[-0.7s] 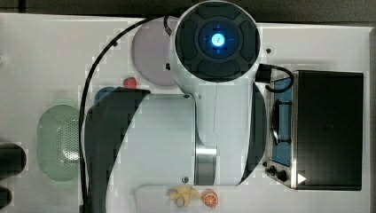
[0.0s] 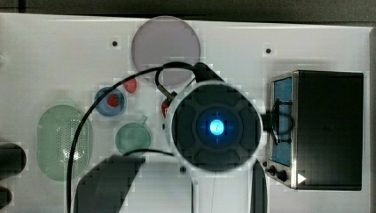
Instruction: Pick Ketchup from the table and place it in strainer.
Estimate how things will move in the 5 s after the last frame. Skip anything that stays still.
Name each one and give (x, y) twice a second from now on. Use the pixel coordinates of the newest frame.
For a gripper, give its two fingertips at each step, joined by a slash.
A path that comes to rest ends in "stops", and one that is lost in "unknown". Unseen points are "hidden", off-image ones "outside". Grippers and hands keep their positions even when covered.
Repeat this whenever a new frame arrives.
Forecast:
red ketchup bottle: (178, 117) hidden hidden hidden hidden hidden hidden hidden (96, 130) (64, 139) (70, 136)
gripper: (212, 138)/(181, 109) (202, 114)/(170, 108) (193, 114)/(165, 119) (188, 112)/(163, 117) (187, 119)/(164, 124) (184, 120)/(167, 123) (185, 117)/(167, 121) (161, 97)/(137, 103) (90, 121)/(65, 124) (65, 145)/(43, 146) (76, 142)/(49, 142)

